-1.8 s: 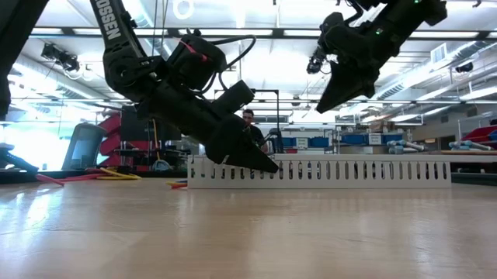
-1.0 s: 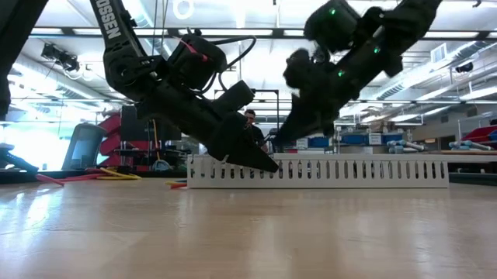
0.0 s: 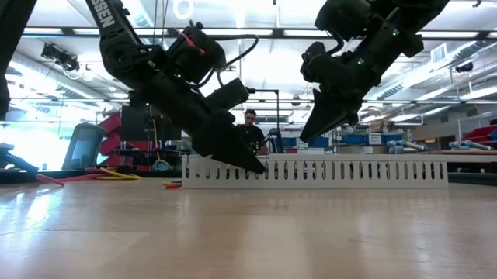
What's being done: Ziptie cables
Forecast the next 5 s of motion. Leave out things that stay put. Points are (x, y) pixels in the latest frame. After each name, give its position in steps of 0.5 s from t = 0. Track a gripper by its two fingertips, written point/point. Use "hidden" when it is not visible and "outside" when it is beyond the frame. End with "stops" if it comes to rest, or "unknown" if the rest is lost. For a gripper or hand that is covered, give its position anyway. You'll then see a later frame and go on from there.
robot's left gripper: (260, 167)/(263, 170) (257, 170)/(260, 173) (257, 170)/(261, 173) (257, 170)/(260, 173) (258, 171)/(261, 173) (267, 175)/(272, 178) (271, 171)/(276, 173) stops
robot's right gripper: (302, 138)/(302, 138) (309, 143)/(309, 143) (341, 153)/(341, 153) (288, 167)/(288, 167) (283, 117)/(283, 117) (295, 114)/(295, 114) (301, 120)/(301, 120) (350, 133)/(350, 133) (332, 169)/(332, 169) (297, 124)/(297, 124) (273, 169)/(273, 169)

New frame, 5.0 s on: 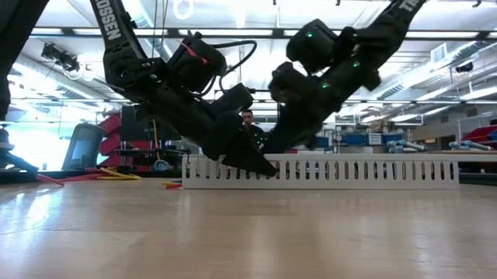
robot's left gripper: (271, 174)/(275, 175) (272, 173)/(276, 175) (263, 170)/(265, 172) (253, 176)/(256, 177) (256, 173)/(259, 173) stops
robot's right gripper: (273, 169)/(273, 169) (268, 136)/(268, 136) (276, 142)/(276, 142) (279, 146)/(279, 146) (296, 142)/(296, 142) (263, 182)/(263, 182) (283, 137)/(283, 138) (296, 134)/(295, 138) (310, 149)/(310, 150) (270, 172)/(270, 172) (287, 131)/(287, 131)

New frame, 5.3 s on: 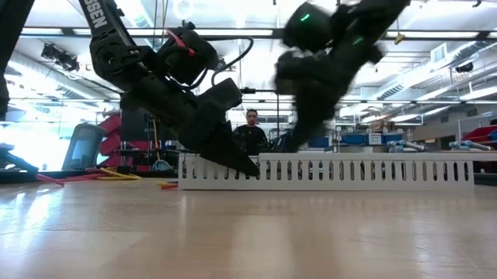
robot's left gripper: (255, 175)/(257, 174) (256, 174)/(258, 173) (260, 170)/(262, 168) (262, 168)/(263, 166) (264, 171)/(267, 170) (264, 174)/(266, 173) (264, 174)/(266, 173) (264, 175)/(266, 174) (264, 175)/(265, 174) (266, 173)/(267, 171) (250, 169)/(249, 166)
robot's right gripper: (296, 162)/(296, 162) (261, 129)/(261, 129) (269, 115)/(269, 115) (274, 118)/(274, 118) (275, 118)/(275, 118) (292, 123)/(292, 123) (301, 163)/(301, 163) (284, 120)/(284, 120) (267, 159)/(267, 159) (271, 109)/(271, 109) (276, 115)/(276, 115)

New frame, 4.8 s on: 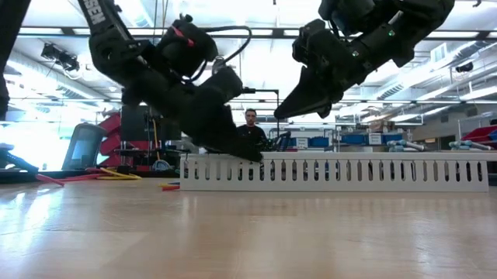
white duct cover strip: (391, 156) (389, 156) (390, 156) (391, 156) (391, 156) (391, 156) (391, 156) (388, 156) (384, 155) (380, 155) (378, 155)
black zip tie: hidden hidden hidden (92, 176) (95, 176) (94, 176) (93, 176) (97, 174) (105, 170) (113, 167) hidden
robot's left gripper: (262, 163)/(263, 159) (245, 168)/(243, 163) (244, 177)/(244, 173) (245, 175)/(245, 172) stops
robot's right gripper: (276, 115)/(276, 115) (277, 116)/(277, 116) (280, 119)/(280, 119) (298, 159)/(298, 159) (251, 136)/(251, 136) (290, 134)/(288, 138) (295, 154)/(289, 158) (294, 156)/(290, 159) (279, 154)/(276, 157) (262, 139)/(261, 144) (265, 139)/(263, 145)

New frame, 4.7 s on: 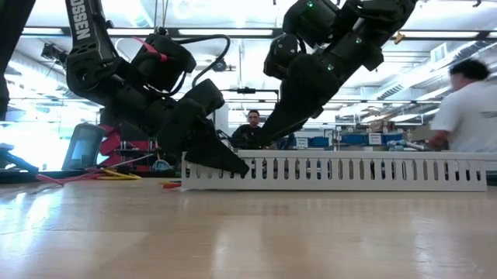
black zip tie: (116, 165) hidden hidden hidden hidden hidden hidden (105, 180) (105, 180) (105, 180) hidden
robot's left gripper: (247, 172)/(247, 170) (247, 173)/(247, 169) (251, 161)/(250, 154) (220, 173)/(215, 168) (213, 172)/(209, 167) (230, 176)/(227, 174) stops
robot's right gripper: (261, 137)/(261, 143) (270, 140)/(269, 147) (273, 141)/(272, 150) (275, 140)/(275, 150) (276, 141)/(276, 151) (276, 141)/(276, 151) (283, 137)/(278, 151) (299, 155)/(292, 162) (295, 155)/(289, 160) (287, 158)/(283, 163) (283, 156)/(280, 160)

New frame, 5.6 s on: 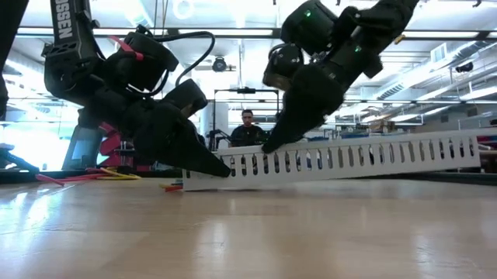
white slotted cable duct: (332, 162) (334, 172) (332, 174) stops
white duct cover strip: (362, 140) (358, 155) (356, 156) (353, 156) (352, 156) (352, 156) (351, 156) stops
black zip tie: hidden (96, 174) hidden hidden hidden (75, 181) stops
robot's left gripper: (231, 175)/(229, 173) (232, 175)/(230, 175) (231, 177)/(229, 176) (208, 170)/(203, 164) (201, 173)/(196, 168) stops
robot's right gripper: (263, 145)/(261, 151) (236, 137)/(237, 143) (234, 131)/(235, 140) (242, 136)/(243, 145) (243, 137)/(244, 146) (245, 136)/(246, 145) (240, 137)/(241, 139) (233, 140)/(233, 140) (214, 162)/(214, 162) (232, 143)/(232, 143) (227, 137)/(228, 140)

